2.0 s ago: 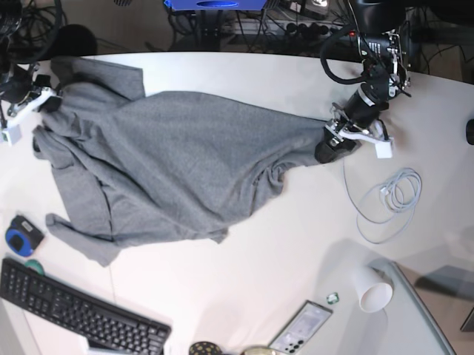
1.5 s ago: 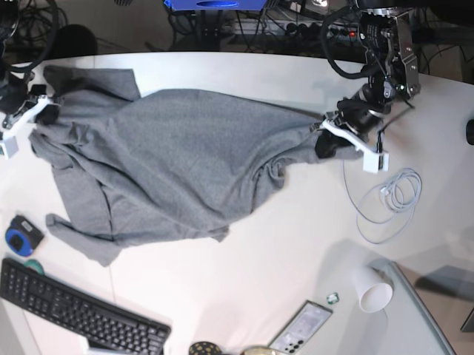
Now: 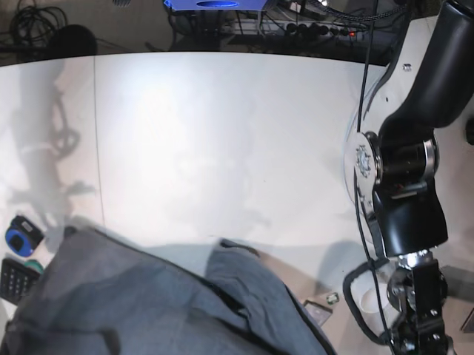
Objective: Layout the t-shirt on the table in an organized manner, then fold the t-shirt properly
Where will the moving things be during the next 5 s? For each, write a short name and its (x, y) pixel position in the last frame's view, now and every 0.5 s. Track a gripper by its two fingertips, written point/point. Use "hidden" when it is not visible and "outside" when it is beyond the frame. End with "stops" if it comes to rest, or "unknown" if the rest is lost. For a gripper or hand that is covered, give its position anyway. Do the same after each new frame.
grey t-shirt: (159, 314) (173, 274) (186, 234) (192, 215) (194, 206) (197, 201) (199, 197) stops
robot's left gripper: outside outside (337, 228)/(337, 228) (332, 165)/(332, 165) (328, 137)/(328, 137) (369, 147)/(338, 130) (372, 155)/(362, 151) (386, 141)/(386, 141) (383, 135)/(383, 135) (382, 127)/(382, 127) (379, 127)/(379, 127)
robot's right gripper: outside outside (21, 218)/(20, 218) (39, 164)/(38, 164) (41, 134)/(40, 134) (20, 159)/(1, 152) (60, 195)/(42, 190) (56, 147)/(32, 145) (67, 115)/(44, 111) (58, 110)/(58, 110) (56, 109)/(55, 109)

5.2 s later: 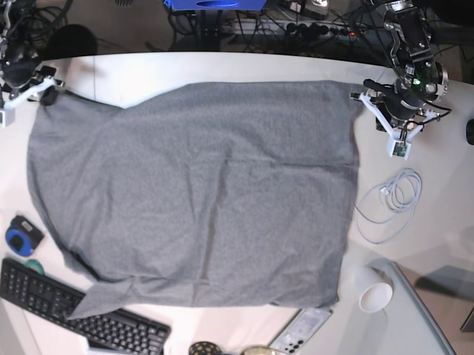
grey t-shirt: (197, 195) (197, 195) (197, 195) (200, 198) (204, 201) (204, 201) (204, 200) (196, 188) stops
robot's left gripper: (380, 127)/(380, 127) (379, 128)/(379, 127) (379, 128)/(379, 128) (358, 139)/(358, 139) (378, 134)/(378, 134) (379, 133)/(379, 133) (376, 133)/(376, 133) (351, 134)/(351, 134) (345, 122)/(345, 122) (337, 126)/(337, 126) (340, 126)/(340, 126)
robot's right gripper: (47, 108)/(36, 104) (55, 105)/(40, 99) (49, 112)/(49, 112) (82, 218)/(78, 216) (68, 155)/(49, 146) (95, 156)/(77, 148) (86, 130)/(85, 130) (71, 77)/(70, 77) (50, 87)/(36, 78) (41, 122)/(41, 122) (62, 125)/(61, 125)

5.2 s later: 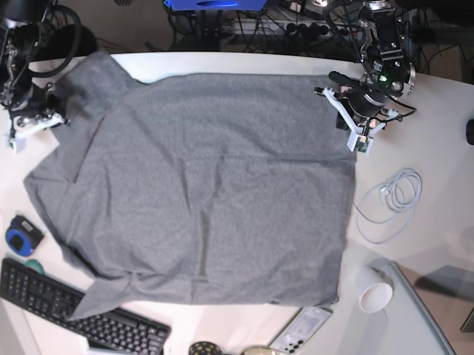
grey t-shirt: (195, 185) (191, 183) (187, 180) stops
robot's left gripper: (340, 126)/(340, 126) (339, 126)/(339, 126) (345, 137)/(345, 137) (331, 112)/(331, 112) (336, 101)/(336, 101) (346, 113)/(346, 113) (369, 116)/(369, 116) (380, 85)/(351, 85) (362, 86)/(336, 86) (329, 83)/(328, 83) (336, 85)/(334, 85)
robot's right gripper: (55, 123)/(55, 123) (30, 100)/(30, 99) (33, 101)/(33, 101) (33, 160)/(33, 159) (37, 153)/(37, 153) (39, 148)/(39, 148) (24, 138)/(2, 128) (44, 107)/(19, 99) (43, 106)/(18, 99) (44, 90)/(21, 80) (50, 85)/(29, 75)

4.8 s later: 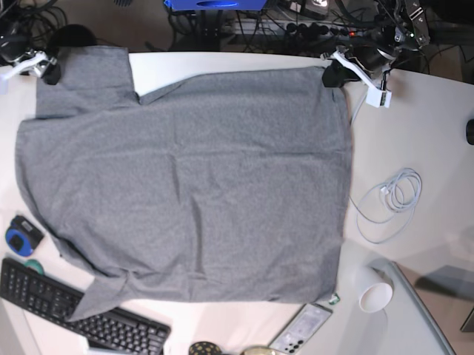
grey t-shirt: (185, 179) (187, 178) (187, 177) (192, 173) (195, 174) (194, 191) (195, 201) (196, 202) (197, 205) (197, 209) (198, 211)
robot's left gripper: (330, 83)/(329, 83) (336, 85)/(335, 85) (336, 85)/(334, 85) (349, 92)/(348, 91) (354, 79)/(352, 78) (359, 131)/(358, 131) (350, 147)/(348, 147) (347, 147)/(345, 148) (349, 153)/(348, 153) (355, 172)/(353, 172) (352, 175)/(351, 175)
robot's right gripper: (51, 85)/(29, 76) (67, 82)/(49, 78) (63, 74)/(62, 74) (60, 65)/(59, 65) (61, 57)/(60, 57) (47, 113)/(46, 114) (64, 154)/(63, 154) (59, 157)/(58, 157) (58, 163)/(58, 163) (58, 192)/(57, 192) (69, 190)/(68, 190)

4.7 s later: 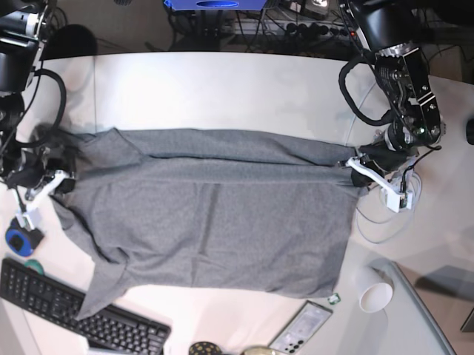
coiled white cable: (390, 201) (390, 201) (390, 201) (390, 201) (390, 201) (390, 201) (394, 202) (399, 202) (402, 202) stops
robot's left gripper: (357, 182)/(356, 182) (353, 182)/(351, 182) (384, 190)/(347, 200) (394, 127)/(362, 143) (326, 152)/(326, 152) (314, 137)/(314, 137) (356, 148)/(356, 148) (407, 151)/(407, 151) (343, 137)/(343, 137) (331, 165)/(331, 165) (349, 167)/(349, 167)
robot's right gripper: (68, 193)/(67, 193) (64, 200)/(62, 200) (64, 198)/(38, 197) (63, 146)/(37, 143) (132, 162)/(132, 162) (101, 161)/(101, 161) (96, 160)/(95, 160) (92, 157)/(91, 157) stops

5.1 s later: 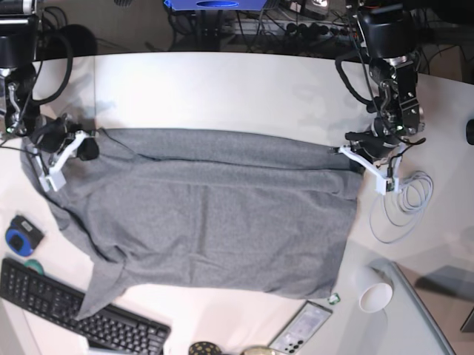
robot's left gripper: (357, 167)/(357, 167) (393, 170)/(393, 170) (339, 151)/(338, 151) (361, 154)/(360, 154) (402, 164)/(402, 164) (350, 160)/(350, 160) (369, 150)/(369, 150) (386, 167)/(386, 167) (381, 134)/(355, 145) (373, 146)/(351, 160) (366, 146)/(353, 154)

